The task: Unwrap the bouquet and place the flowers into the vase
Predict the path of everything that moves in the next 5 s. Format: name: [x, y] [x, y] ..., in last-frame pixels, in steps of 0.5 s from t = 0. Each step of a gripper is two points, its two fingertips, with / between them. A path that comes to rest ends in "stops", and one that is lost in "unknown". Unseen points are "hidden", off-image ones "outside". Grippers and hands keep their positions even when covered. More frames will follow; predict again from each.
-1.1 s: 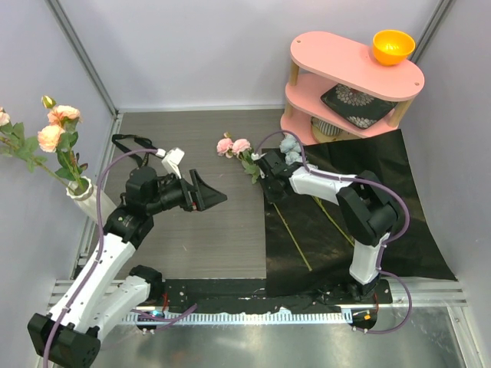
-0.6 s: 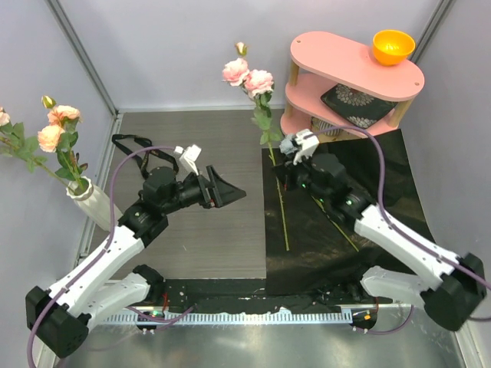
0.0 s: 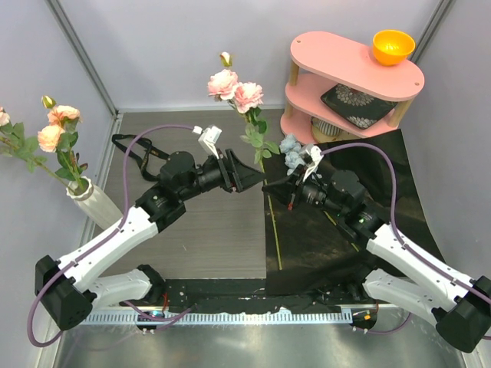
pink rose stem: [252, 130] [177, 116] [102, 101] [27, 86] [39, 72] [44, 69] [30, 94] [42, 112] [52, 120] stops
robot's left gripper: [256, 173]/[266, 175] [259, 170]/[259, 170] [158, 142]/[159, 142] [42, 111]/[44, 111] [43, 88]/[45, 88] [41, 95]/[43, 94] [32, 116]/[33, 115] [27, 173]/[52, 141] [126, 138]/[150, 126] [209, 178]/[228, 183] [215, 188]/[233, 195]
robot's right gripper: [264, 187]/[264, 187] [259, 195]/[261, 193] [263, 191]/[274, 182] [260, 192]/[272, 183] [260, 191]/[271, 183] [260, 191]/[271, 183] [260, 191]/[272, 183] [261, 189]/[275, 184] [307, 192]/[323, 188] [313, 208]/[327, 202] [321, 209]/[325, 207]

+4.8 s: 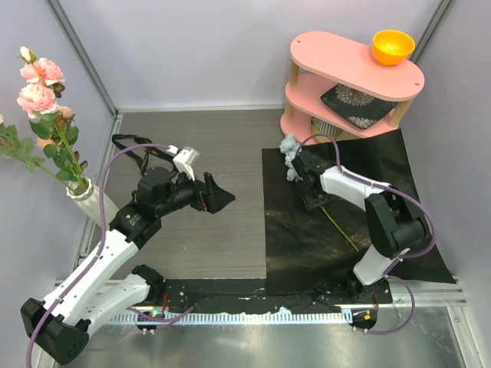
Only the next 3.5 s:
pink rose stem: [51, 120] [51, 120] [51, 120] [51, 120] [51, 120] [54, 118] [59, 116] [63, 114]
blue flower stem: [308, 181] [306, 179] [263, 130] [185, 112] [99, 85] [67, 93] [52, 113] [36, 133]
robot's left gripper: [216, 189]/[234, 195] [216, 188]/[234, 195] [234, 188]/[249, 191] [241, 175]/[246, 175] [159, 132]/[160, 132] [54, 114]/[55, 113] [29, 117]/[31, 116] [28, 145]/[51, 125]
robot's right gripper: [315, 209]/[326, 204] [318, 205]/[318, 205] [262, 182]/[262, 182] [241, 203]/[241, 203] [250, 196]/[264, 185] [256, 197]/[271, 185] stops

